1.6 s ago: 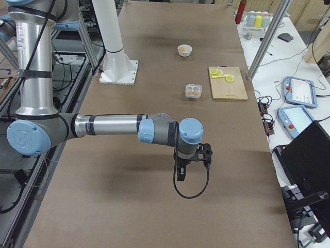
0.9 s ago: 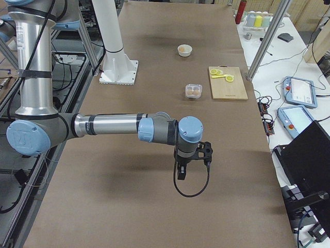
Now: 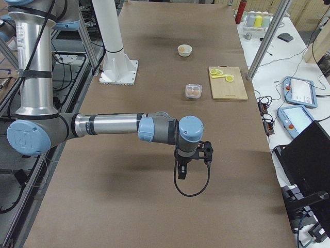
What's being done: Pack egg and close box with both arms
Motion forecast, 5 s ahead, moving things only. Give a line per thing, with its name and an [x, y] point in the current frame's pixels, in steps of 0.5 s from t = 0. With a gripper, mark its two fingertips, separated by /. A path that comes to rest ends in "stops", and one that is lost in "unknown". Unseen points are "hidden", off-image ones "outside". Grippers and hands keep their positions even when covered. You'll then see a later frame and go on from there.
robot's left gripper: outside/[187, 2] outside/[187, 2] outside/[187, 1] outside/[190, 1] [194, 2]/[193, 6] [200, 13]/[200, 15] [197, 27]/[197, 31] [191, 39]/[192, 43] [186, 45]/[187, 50] [185, 48]/[185, 52] [184, 49]/[184, 54]

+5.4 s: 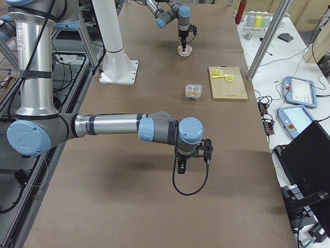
brown egg: [182, 50] [182, 50] [182, 50] hidden hidden hidden hidden hidden [184, 48] [187, 43] [191, 47]
robot's left gripper: [183, 49]/[184, 54] [183, 49]/[184, 54] [182, 50]/[183, 55] [182, 50]/[182, 55] [181, 51]/[182, 56] [181, 51]/[182, 56] [181, 52]/[182, 56] [182, 51]/[182, 56] [184, 48]/[184, 52] [187, 44]/[188, 48] [192, 52]/[194, 54]

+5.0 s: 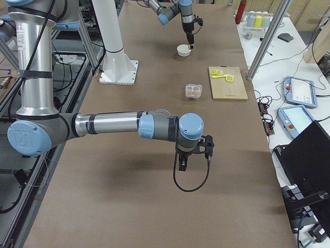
brown egg: [191, 47] [191, 58] [192, 69] [192, 79] [193, 82] [194, 83] [194, 82] [195, 83] [195, 85] [195, 86] [196, 87]
robot's left gripper: [192, 52]/[194, 54] [193, 62]/[195, 63] [193, 74]/[195, 75] [192, 83]/[195, 84] [191, 85]/[194, 86] [192, 84]/[195, 86] [193, 84]/[196, 85] [193, 84]/[196, 85] [193, 85]/[195, 86] [194, 83]/[197, 85] [198, 73]/[202, 75]
robot's right gripper: [183, 148]/[182, 166] [183, 146]/[182, 165] [183, 144]/[182, 162] [183, 141]/[182, 160] [183, 141]/[182, 159] [183, 140]/[182, 158] [183, 140]/[182, 158] [183, 139]/[182, 158] [183, 140]/[182, 159] [184, 139]/[182, 158] [187, 134]/[186, 152]

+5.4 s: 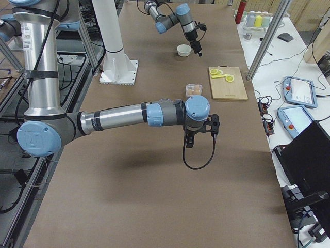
robot's left gripper: [197, 54]/[201, 56] [199, 28]/[203, 30] [201, 20]/[204, 22] [202, 19]/[205, 20] [202, 19]/[206, 21] [203, 18]/[206, 20] [199, 16]/[201, 19] [198, 3]/[198, 8] outside outside outside
robot's right gripper: [190, 125]/[189, 143] [196, 121]/[196, 133] [197, 108]/[196, 115] [194, 101]/[194, 101] [197, 92]/[197, 92] [197, 82]/[197, 82] [203, 73]/[202, 78] [210, 86]/[211, 97] [209, 104]/[211, 119] [197, 107]/[198, 123] [192, 118]/[194, 135]

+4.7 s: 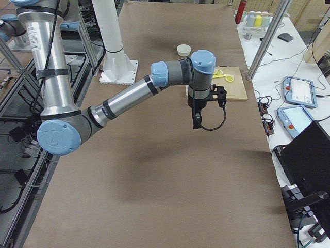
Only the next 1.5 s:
robot's right gripper: [195, 111]/[196, 127] [188, 124]/[189, 141] [181, 134]/[181, 151] [177, 141]/[177, 158]

